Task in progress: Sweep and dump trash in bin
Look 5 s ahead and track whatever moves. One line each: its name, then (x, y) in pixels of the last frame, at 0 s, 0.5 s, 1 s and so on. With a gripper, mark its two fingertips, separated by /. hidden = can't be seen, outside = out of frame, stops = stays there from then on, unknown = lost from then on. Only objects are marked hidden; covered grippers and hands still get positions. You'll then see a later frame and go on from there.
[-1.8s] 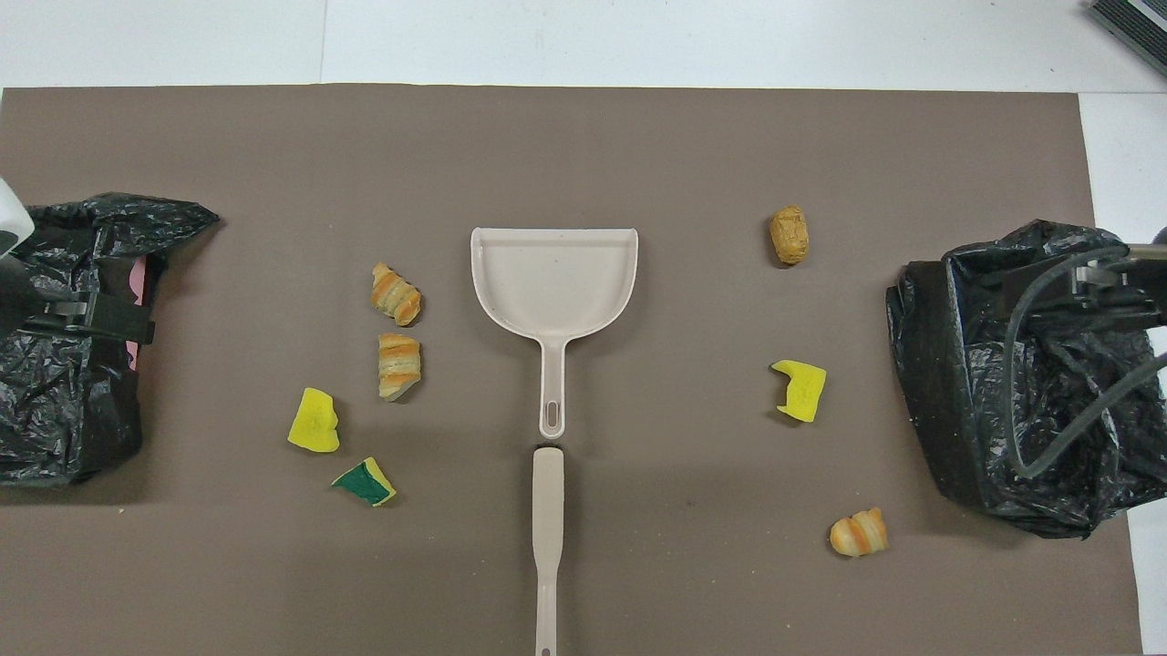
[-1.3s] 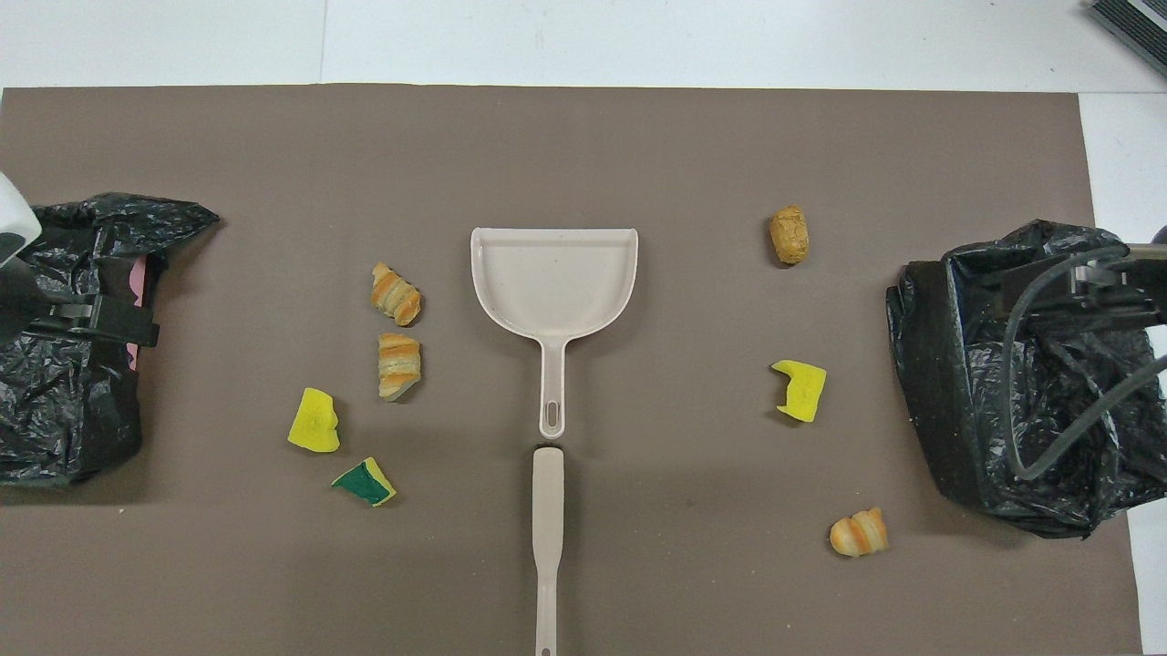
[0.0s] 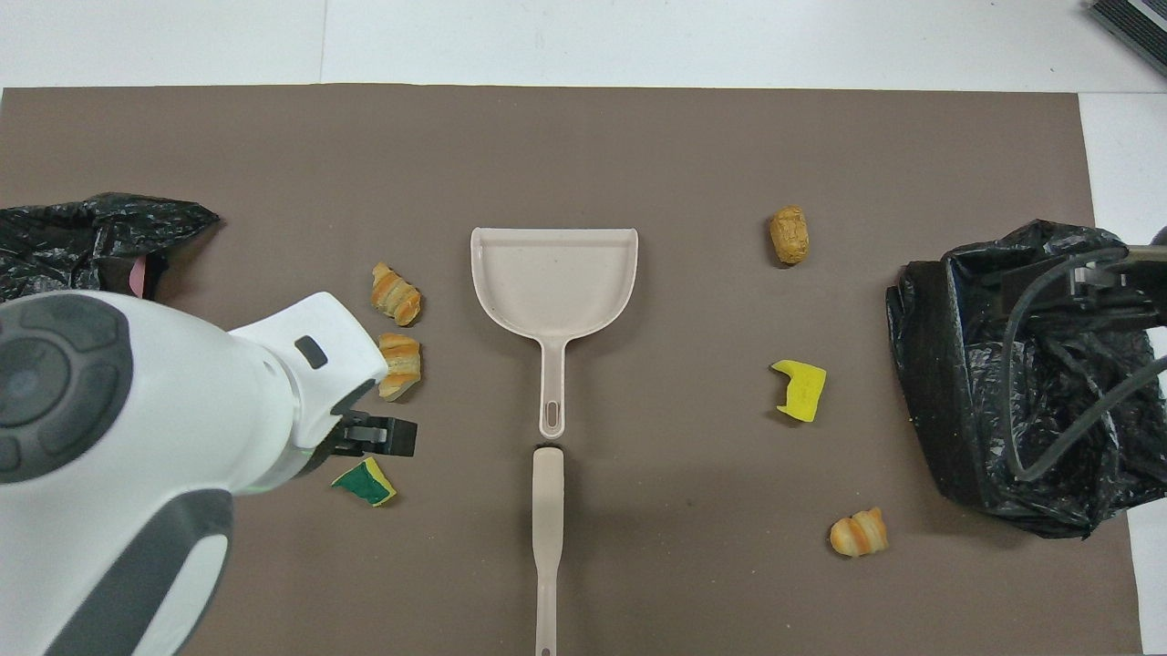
beige dustpan: (554, 299) (554, 299) (554, 299) (554, 299) (554, 299) (554, 299) (554, 299) (555, 299) (562, 293) (581, 274) (607, 260)
beige hand brush: (547, 550) (547, 550) (547, 550) (547, 550) (547, 550) (547, 550) (547, 550) (547, 550) (539, 547) (509, 517) (426, 439)
robot's left gripper: (412, 455)/(314, 447) (494, 554)/(396, 544) (535, 606)/(446, 593) (568, 636)/(491, 622) (582, 635)/(510, 622) (586, 626)/(516, 614) (582, 624)/(519, 613) (574, 619)/(522, 611) (541, 593)/(522, 591) (511, 552)/(491, 552) (434, 478)/(414, 480)
robot's right gripper: (1118, 324)/(1006, 315) (1124, 327)/(1010, 317) (1028, 294)/(927, 286) (818, 297)/(730, 287) (672, 348)/(594, 337) (599, 370)/(528, 364) (595, 377)/(527, 377) (580, 384)/(540, 383) (577, 376)/(554, 375) (652, 337)/(629, 345) (697, 329)/(680, 343)

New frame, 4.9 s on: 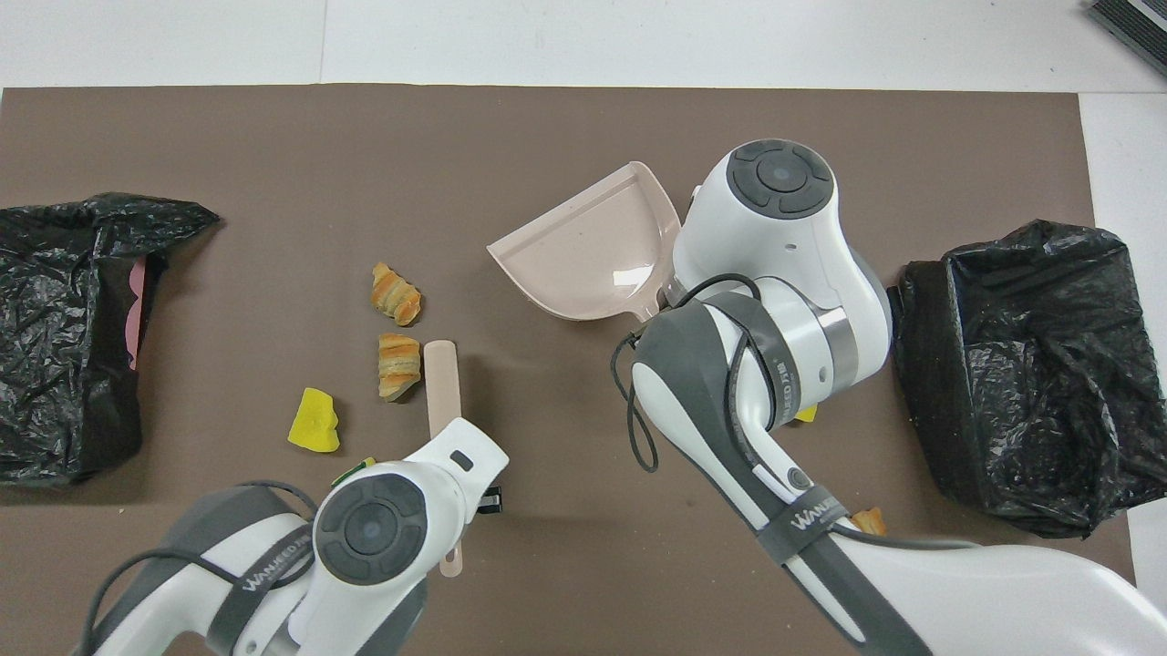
beige dustpan: (604, 257) (619, 272) (642, 302) (623, 332) (616, 341) (615, 340) (615, 339) (608, 348) stops
beige hand brush: (445, 450) (348, 397) (315, 345) (380, 373) (406, 395) (359, 425) (319, 474) (349, 483) (414, 430) (506, 412) (545, 406)
striped croissant piece: (396, 293) (396, 293) (400, 296) (440, 323) (473, 347) (480, 354) (480, 354) (480, 354) (485, 346) (579, 321) (611, 318)
striped croissant piece: (399, 364) (399, 364) (401, 366) (416, 381) (445, 407) (449, 410) (449, 410) (449, 410) (481, 397) (585, 375) (621, 371)
yellow sponge piece: (314, 421) hidden (314, 421) (314, 421) hidden hidden hidden (359, 401) (424, 352) (540, 325) (578, 333)
green and yellow sponge piece: (367, 481) (367, 481) (367, 481) (367, 481) (367, 481) (367, 481) (367, 481) (387, 475) hidden (567, 406) (580, 405)
robot's left gripper: (454, 492)/(434, 495) (342, 434)/(321, 435) (313, 391)/(294, 389) (365, 416)/(348, 409) (392, 443)/(374, 434) (370, 453)/(349, 456) (328, 531)/(306, 539) (371, 531)/(352, 541) (436, 465)/(418, 474) (523, 445)/(505, 450) (567, 449)/(548, 451)
robot's right gripper: (686, 333)/(667, 346) (725, 315)/(714, 335) (749, 294)/(747, 317) (726, 297)/(729, 319) (716, 299)/(720, 321) (715, 307)/(717, 329) (716, 316)/(717, 338) stops

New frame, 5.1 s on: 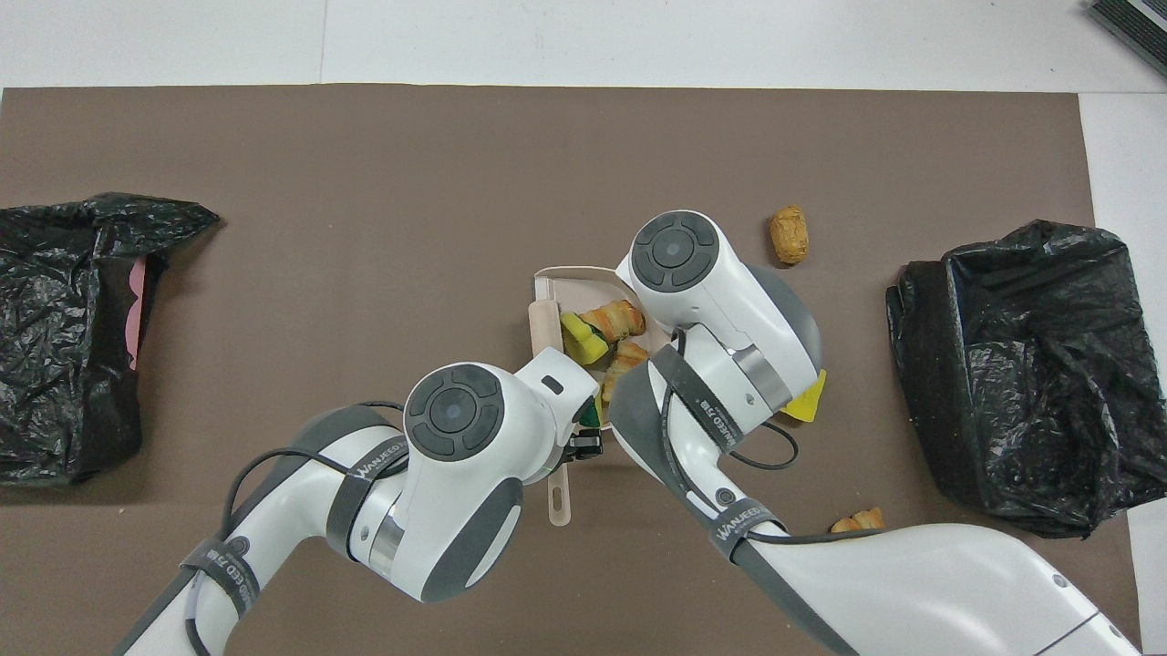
beige dustpan: (607, 350) (613, 343) (668, 335) (740, 329) (869, 348) (1003, 368) (1134, 379) (1158, 373) (1135, 372) (1137, 382) (1155, 376)
beige hand brush: (551, 405) (485, 383) (464, 390) (454, 401) (488, 456) (511, 498) (515, 506) stops
striped croissant piece: (613, 319) (618, 315) (678, 308) (750, 303) (866, 319) (996, 335) (1125, 342) (1147, 336) (1095, 336) (1034, 352) (1038, 356)
striped croissant piece: (624, 372) (625, 366) (681, 363) (751, 362) (876, 382) (1014, 402) (1141, 414) hidden (1112, 405) (1042, 424) (1043, 432)
yellow sponge piece: (582, 337) (582, 328) (640, 317) (710, 311) (832, 335) (970, 359) (1105, 374) (1125, 368) (1071, 367) (1006, 382) (1009, 386)
green and yellow sponge piece: (583, 405) (576, 390) (629, 384) (696, 382) (821, 402) (960, 425) (1102, 439) (1128, 429) (1063, 419) (999, 425) (997, 432)
robot's left gripper: (563, 448)/(543, 450) (505, 426)/(487, 430) (464, 430)/(445, 433) (466, 440)/(447, 443) (521, 518)/(502, 521) (533, 555)/(513, 558) (538, 546)/(501, 552) (529, 503)/(460, 518) (462, 418)/(391, 436) (346, 360)/(269, 372) (248, 334)/(165, 340)
robot's right gripper: (711, 324)/(713, 346) (715, 323)/(715, 345) (763, 305)/(760, 327) (861, 330)/(858, 355) (1045, 350)/(1047, 377) outside outside outside outside outside outside

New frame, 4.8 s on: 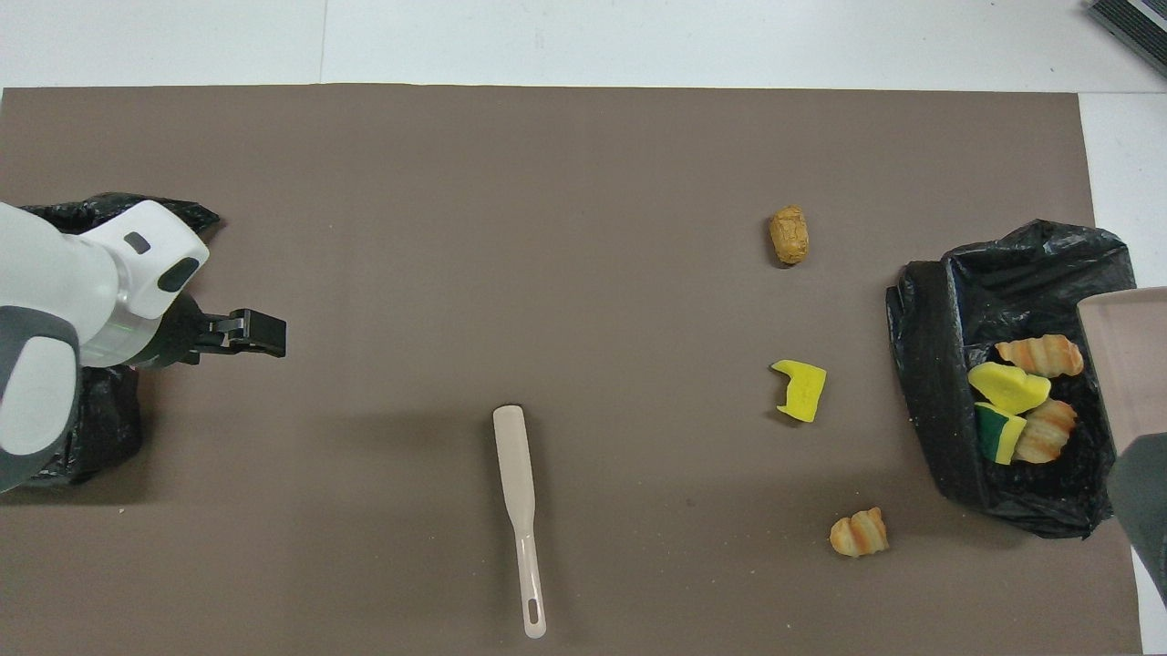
beige dustpan: (1165, 383) (1136, 363) (1084, 330) (976, 263) (844, 204) (687, 163) (596, 195) (536, 233) (519, 256) (514, 266) (512, 264)
robot's left gripper: (269, 342)/(188, 349) (225, 326)/(137, 330) (221, 323)/(132, 325) (191, 318)/(96, 314) (182, 318)/(86, 313) (200, 324)/(102, 320) (195, 327)/(97, 325) (182, 326)/(83, 326) (187, 327)/(89, 326) stops
robot's right gripper: outside outside outside (1061, 310)/(1038, 334) (860, 279)/(832, 290) (719, 259)/(693, 261) (586, 300)/(562, 299) (535, 329)/(512, 328) (525, 343)/(502, 342) (527, 337)/(497, 337) (529, 352)/(486, 352)

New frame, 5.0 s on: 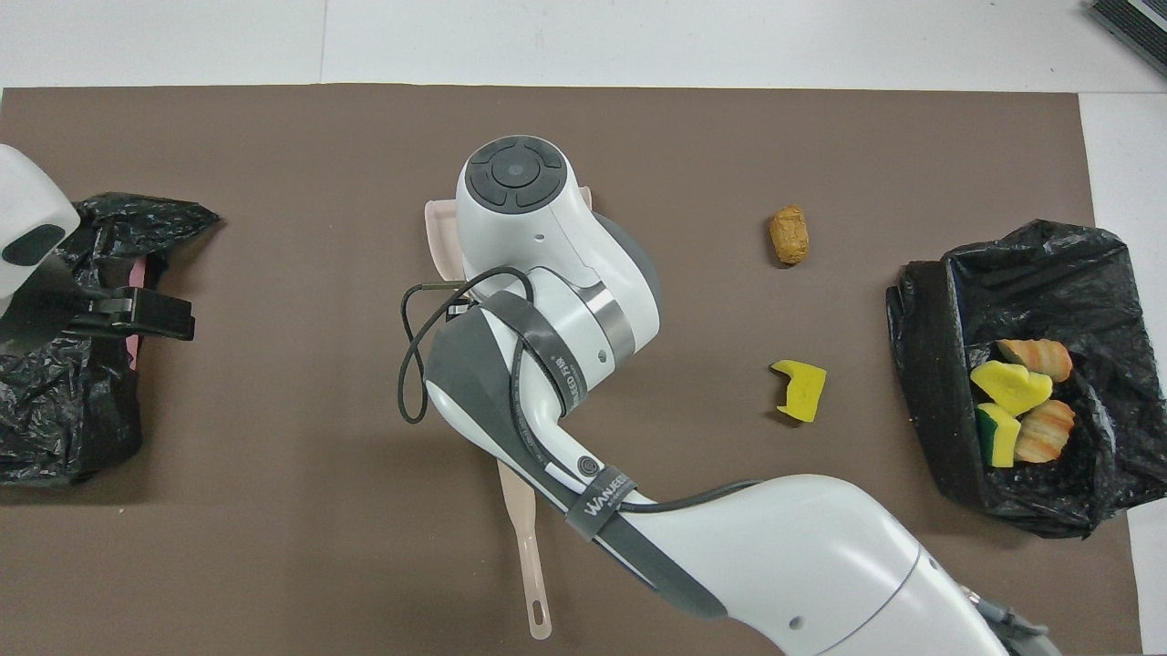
beige dustpan: (512, 264) (512, 264) (512, 264) (512, 264) (512, 264) (512, 264) (511, 264) (499, 264) (478, 246) (464, 250) (450, 253)
beige hand brush: (522, 512) (522, 512) (522, 512) (522, 512) (521, 512) (519, 515) (535, 523) (609, 543) (712, 540) (790, 555) (846, 580)
robot's left gripper: (190, 327)/(92, 327) (257, 309)/(165, 309) (397, 299)/(315, 302) (507, 325)/(435, 325) (545, 355)/(477, 358) (539, 354)/(485, 360) (535, 354)/(491, 360) (522, 349)/(498, 352) (474, 330)/(451, 328) (414, 336)/(393, 325) (377, 325)/(360, 309)
robot's right gripper: (528, 348)/(487, 349) (553, 475)/(503, 480) (584, 586)/(532, 595) (566, 599)/(509, 611) (558, 595)/(506, 606) (536, 617)/(515, 620) (543, 627)/(522, 627) outside (701, 653)/(679, 643) outside/(750, 653) outside

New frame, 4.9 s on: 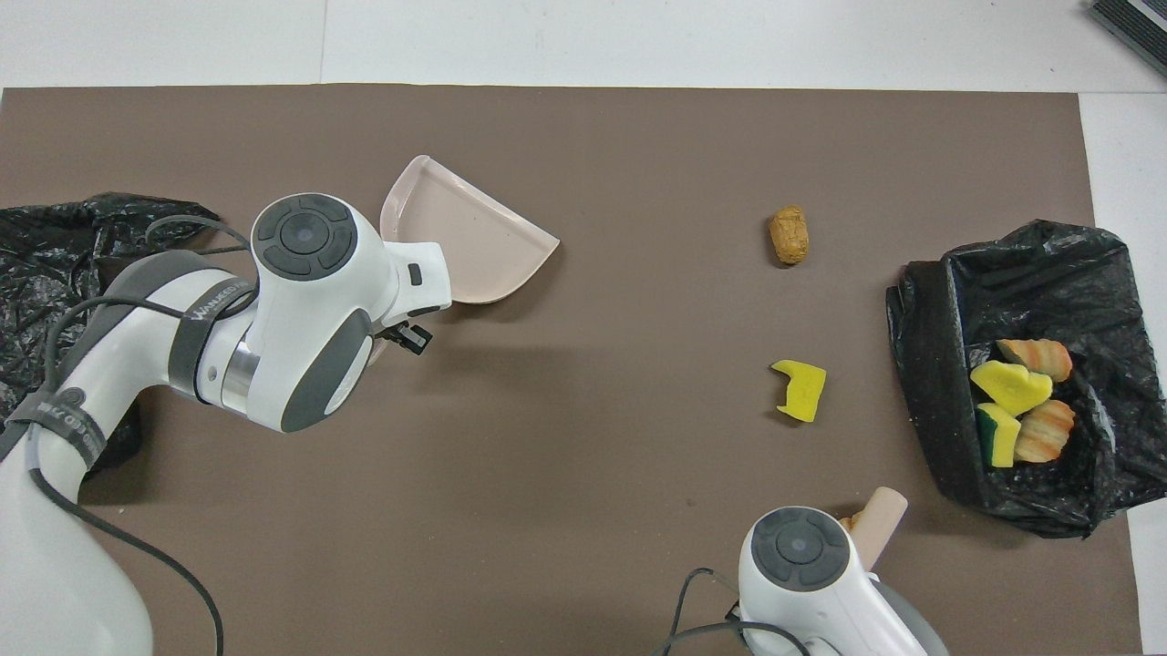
beige dustpan: (454, 246) (432, 280) (457, 351) (500, 379) (512, 380) (511, 378) (507, 388) (506, 396) (517, 412) stops
beige hand brush: (842, 578) (860, 592) (836, 563) (794, 491) (755, 464) (676, 489) (620, 494) (634, 496) (653, 516) (636, 521) (638, 488)
notched yellow sponge piece: (799, 388) (799, 388) (799, 388) (787, 365) (762, 345) stops
striped croissant piece: (859, 532) (859, 532) (838, 511) (786, 442) (738, 413) (644, 437) (618, 448) (616, 448) (618, 451) (593, 450) (561, 441)
robot's left gripper: (387, 328)/(369, 313) (317, 322)/(307, 300) (339, 374)/(337, 350) (395, 404)/(393, 381) (404, 409)/(399, 385) (403, 418)/(397, 395) (397, 423)/(394, 399) (397, 423)/(395, 400) (406, 433)/(404, 409) (413, 447)/(412, 423) (407, 439)/(405, 415)
robot's right gripper: outside outside outside/(786, 653) (768, 579)/(748, 571) (724, 573)/(703, 570) (660, 607)/(640, 610) (627, 603)/(606, 607) (656, 615)/(633, 612) (676, 641)/(655, 637) (648, 623)/(628, 628) (680, 570)/(659, 574)

